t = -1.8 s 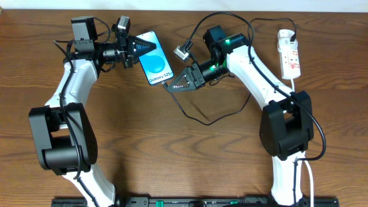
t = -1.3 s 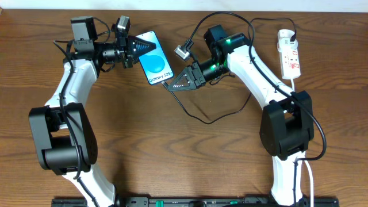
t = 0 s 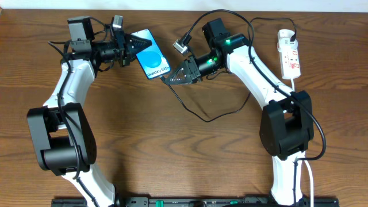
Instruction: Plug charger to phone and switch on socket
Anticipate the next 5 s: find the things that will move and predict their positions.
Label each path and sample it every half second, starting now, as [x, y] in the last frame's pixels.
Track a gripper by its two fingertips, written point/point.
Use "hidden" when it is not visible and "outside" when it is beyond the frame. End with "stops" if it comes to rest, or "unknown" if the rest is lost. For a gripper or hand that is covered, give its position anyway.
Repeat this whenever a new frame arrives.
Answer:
blue-screen Galaxy phone: [150, 55] [148, 53] [146, 52] [143, 51] [139, 47] [137, 46] [138, 47] [138, 47] [138, 46] [138, 45] [141, 43]
black charging cable: [250, 94] [248, 93] [247, 92] [248, 90] [260, 97] [264, 100] [264, 101] [265, 102] [262, 99] [258, 94] [254, 91]
robot's left gripper: [151, 44]/[151, 43] [148, 43]/[149, 42] [147, 42]/[147, 41] [145, 42]/[146, 41] [141, 36]/[141, 36] [139, 36]/[139, 35] [139, 36]/[139, 36] [139, 37]/[139, 37] [139, 38]/[139, 37] [141, 38]/[141, 37] [141, 32]/[141, 31]
robot's right gripper: [166, 81]/[166, 81] [162, 79]/[162, 79] [162, 76]/[162, 76] [161, 73]/[161, 73] [179, 87]/[179, 87] [196, 91]/[202, 90] [194, 89]/[201, 87] [193, 93]/[200, 91] [194, 91]/[194, 91] [187, 89]/[187, 89] [177, 82]/[177, 82]

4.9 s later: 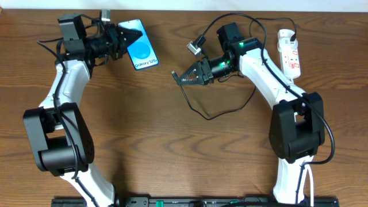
blue-screen Galaxy phone: [139, 44] [148, 39] [149, 36] [148, 34] [147, 32] [147, 32] [147, 31] [149, 31] stops
black charging cable: [255, 90] [250, 92] [248, 90] [247, 88] [246, 88] [246, 87] [248, 86] stops
robot's left gripper: [141, 34]/[141, 34] [151, 27]/[151, 27] [151, 27]/[151, 26] [150, 24]/[150, 24] [149, 22]/[150, 21] [148, 21]/[148, 20] [148, 21]/[148, 20] [151, 20]/[151, 20] stops
robot's right gripper: [178, 82]/[178, 82] [170, 84]/[170, 84] [166, 75]/[166, 75] [165, 71]/[165, 71] [164, 69]/[164, 69] [164, 69]/[164, 69] [166, 66]/[166, 66] [166, 66]/[166, 66] [166, 66]/[166, 66] [170, 63]/[170, 63] [170, 63]/[170, 63]

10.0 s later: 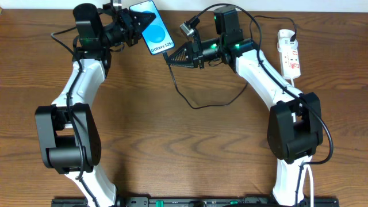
blue-screen Galaxy phone: [152, 28] [152, 29] [151, 28] [152, 29] [158, 37] [158, 59] [159, 86] [167, 90] [166, 89] [167, 91] [168, 92]
black charging cable: [248, 83] [249, 84] [248, 83] [245, 84] [247, 86] [244, 93] [240, 103] [240, 103] [241, 104] stops
robot's left gripper: [155, 17]/[155, 17] [155, 19]/[155, 18] [155, 18]/[155, 18] [157, 19]/[157, 19] [162, 26]/[162, 25] [163, 55]/[163, 55] [165, 80]/[165, 79] [171, 83]/[171, 83] [171, 84]/[172, 84] [169, 85]/[174, 84] [166, 86]/[176, 83]
robot's right gripper: [168, 61]/[168, 61] [168, 61]/[168, 61] [167, 58]/[167, 58] [165, 57]/[166, 57] [173, 48]/[174, 52] [186, 46]/[191, 53] [193, 57]/[211, 57] [196, 61]/[218, 56] [197, 63]/[220, 58] stops

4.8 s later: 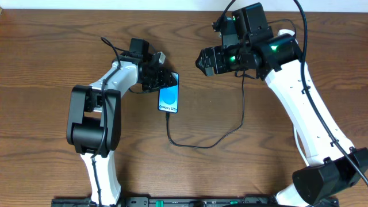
robot's left gripper: [166, 86]/[176, 83] [162, 84]/[173, 82] [155, 83]/[167, 81] [124, 65]/[139, 62] [108, 63]/[135, 57] stops
robot's right gripper: [197, 63]/[220, 59] [197, 64]/[220, 59] [197, 64]/[221, 60] [210, 59]/[219, 58] [265, 47]/[265, 47] [310, 49]/[310, 49] [310, 51]/[310, 51] [308, 52]/[308, 52] [304, 53]/[304, 53] [296, 52]/[296, 52] [298, 50]/[298, 50]

